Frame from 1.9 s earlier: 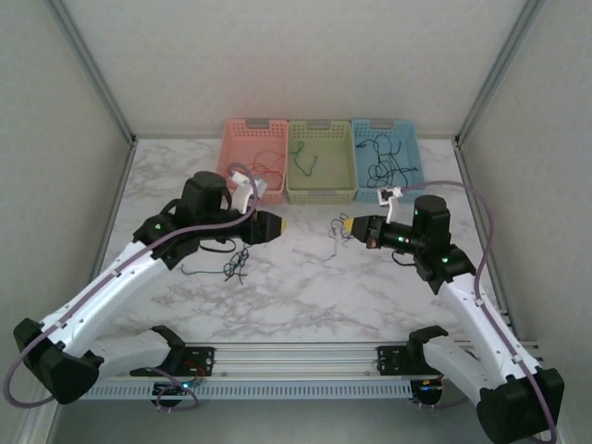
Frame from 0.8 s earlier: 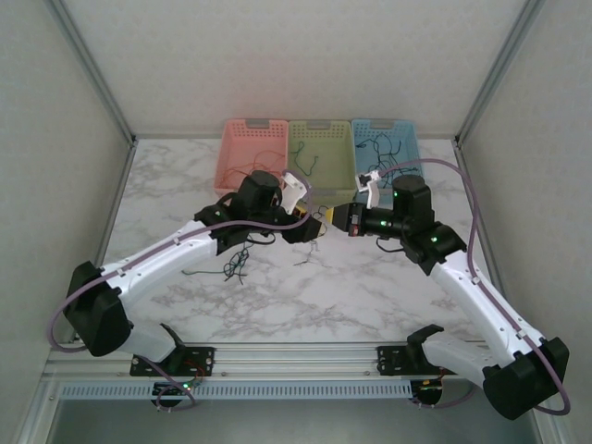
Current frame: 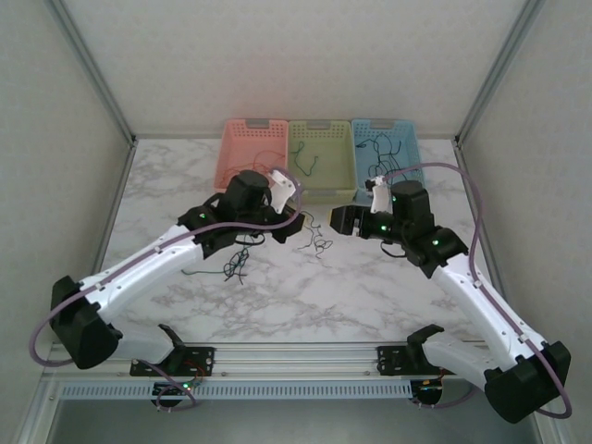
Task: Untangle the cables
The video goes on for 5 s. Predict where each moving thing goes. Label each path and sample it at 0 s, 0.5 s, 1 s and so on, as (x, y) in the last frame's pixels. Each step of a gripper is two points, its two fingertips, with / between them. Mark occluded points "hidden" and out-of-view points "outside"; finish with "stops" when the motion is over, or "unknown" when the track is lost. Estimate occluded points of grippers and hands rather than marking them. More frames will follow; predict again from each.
black cable: (315, 237) (297, 239) (296, 233) (335, 186) (383, 166) (392, 165) (391, 168) stops
green cable: (226, 262) (226, 262) (226, 262) (226, 262) (226, 262) (226, 262) (226, 262) (226, 262) (232, 257) (250, 240) (264, 238)
black cable: (237, 265) (237, 265) (237, 265) (237, 265) (237, 265) (237, 265) (237, 265) (237, 265) (239, 264) (252, 252) (261, 253)
black cable: (236, 267) (236, 267) (236, 267) (236, 267) (236, 267) (236, 267) (236, 267) (236, 267) (238, 265) (251, 254) (261, 255)
robot's left gripper: (303, 214)/(303, 214) (291, 207)/(291, 207) (291, 211)/(291, 211) (257, 204)/(282, 214) (206, 217)/(238, 225) (196, 240)/(229, 242) (202, 260)/(233, 255) (220, 261)/(239, 253) (233, 255)/(235, 254) (246, 238)/(247, 238) (264, 237)/(265, 237)
robot's right gripper: (335, 203)/(355, 209) (314, 222)/(331, 215) (297, 225)/(311, 213) (330, 175)/(330, 175) (384, 117)/(385, 117) (396, 125)/(404, 132) (368, 150)/(385, 160) (314, 217)/(329, 220) (316, 220)/(330, 223) (296, 229)/(312, 232) (275, 220)/(291, 220)

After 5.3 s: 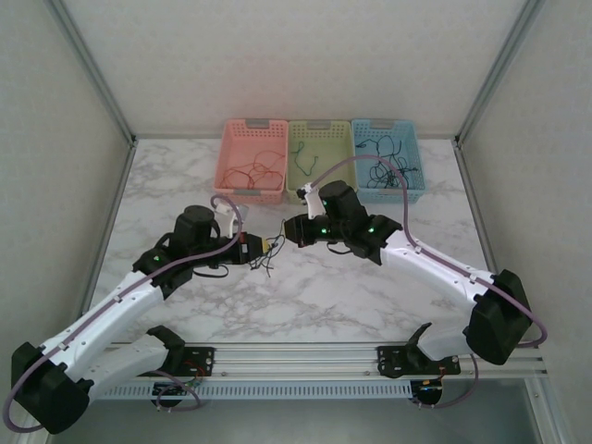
green cable: (269, 243) (273, 244) (274, 241) (273, 226) (272, 214) (271, 207) (273, 207) (272, 206) (300, 200) (361, 191) (356, 185)
black cable: (265, 259) (274, 263) (280, 261) (279, 245) (275, 233) (271, 225) (274, 226) (272, 226) (261, 228) (238, 232) (229, 236)
black cable: (264, 261) (273, 264) (278, 263) (277, 247) (272, 234) (268, 226) (271, 227) (270, 227) (260, 228) (240, 227) (234, 229)
robot's left gripper: (265, 241)/(265, 241) (255, 239)/(269, 239) (235, 241)/(253, 239) (236, 249)/(251, 247) (253, 244)/(267, 243) (254, 237)/(272, 239) (254, 235)/(269, 237) (256, 234)/(262, 234) (247, 237)/(248, 237) (214, 239)/(214, 239) (213, 243)/(213, 243)
robot's right gripper: (286, 217)/(288, 217) (292, 214)/(292, 214) (296, 211)/(296, 211) (314, 200)/(314, 200) (314, 185)/(314, 185) (312, 187)/(313, 187) (312, 187)/(312, 188) (312, 187)/(312, 188) (332, 182)/(332, 182) (412, 182)/(412, 182) (393, 147)/(393, 147)

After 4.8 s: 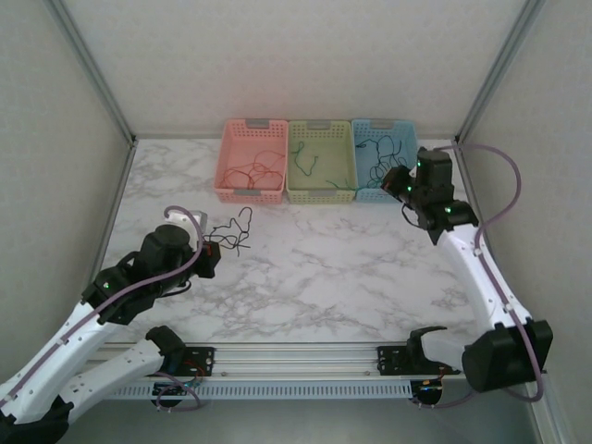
green cable: (361, 187) (346, 181) (332, 175) (324, 172) stops
black cable: (229, 236) (229, 237) (228, 239) (231, 240) (240, 240) (249, 240) (262, 233) (283, 217) (296, 211) (289, 210) (292, 209)
black cable: (234, 228) (233, 230) (233, 231) (235, 232) (242, 233) (250, 234) (258, 226) (271, 207) (275, 199) (269, 197) (265, 196)
robot's left gripper: (213, 242)/(213, 242) (211, 244)/(212, 244) (211, 245)/(211, 245) (213, 244)/(213, 244) (230, 238)/(230, 238) (236, 240)/(237, 240) (227, 239)/(243, 243) (228, 242)/(248, 246) (244, 233)/(265, 241) (256, 210)/(278, 225) (268, 211)/(287, 233)
robot's right gripper: (399, 166)/(399, 167) (370, 123)/(370, 123) (333, 133)/(341, 141) (340, 136)/(355, 147) (300, 192)/(315, 189) (259, 208)/(271, 201) (281, 186)/(282, 186) (304, 170)/(304, 170) (304, 168)/(305, 168) (295, 165)/(295, 165) (295, 163)/(295, 164)

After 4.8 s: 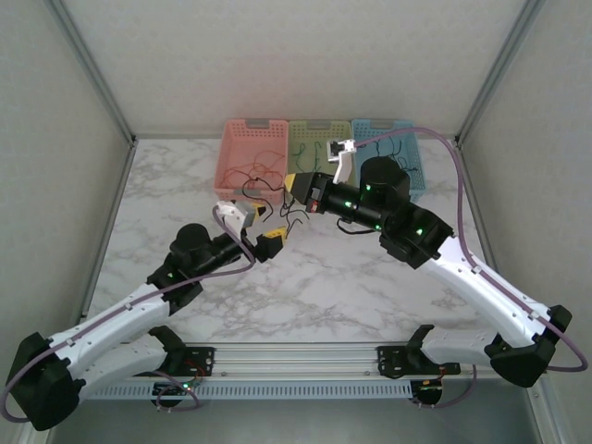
black cable: (291, 209) (292, 208) (293, 207) (288, 207) (286, 207) (297, 195) (385, 170) stops
black cable: (265, 196) (265, 196) (265, 195) (264, 196) (264, 198) (267, 197) (235, 212) (236, 215) (251, 216) (273, 208) (284, 202)
robot's left gripper: (262, 205)/(283, 223) (271, 219)/(289, 244) (272, 215)/(291, 235) (267, 206)/(290, 226) (270, 205)/(289, 223) (275, 213)/(276, 213) (210, 229)/(210, 230) (213, 234)/(214, 235) (221, 234)/(222, 234) (244, 231)/(245, 231) (263, 220)/(264, 220)
robot's right gripper: (294, 164)/(294, 165) (296, 162)/(297, 162) (296, 162)/(296, 162) (294, 164)/(294, 164) (293, 165)/(293, 165) (300, 163)/(300, 163) (425, 144)/(426, 145) (415, 147)/(415, 148) (401, 128)/(414, 145) (365, 148)/(383, 157) (310, 192)/(326, 185)

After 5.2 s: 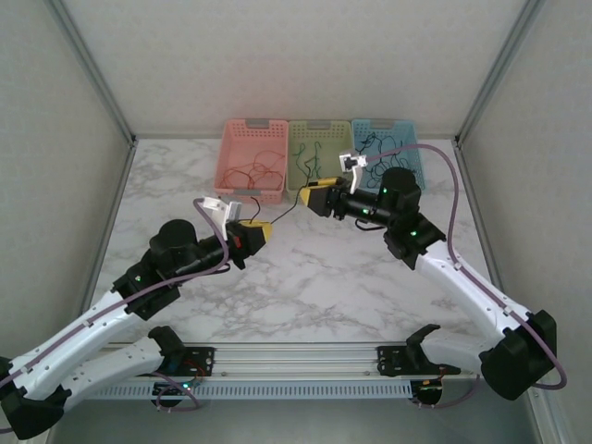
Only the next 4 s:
black cable: (283, 202) (287, 201) (303, 189) (361, 144) (365, 148) (369, 152) stops
robot's left gripper: (265, 221)/(266, 221) (265, 217)/(266, 217) (267, 218)/(269, 219) (202, 223)/(238, 224) (157, 236)/(195, 225) (150, 234)/(185, 223) (167, 222)/(200, 218) (164, 215)/(196, 209) (165, 215)/(197, 209)
robot's right gripper: (306, 176)/(314, 175) (301, 179)/(312, 177) (306, 171)/(306, 171) (392, 130)/(392, 130) (394, 123)/(417, 140) (415, 210)/(443, 224) (402, 219)/(426, 227) (405, 210)/(435, 222) (403, 209)/(432, 220)

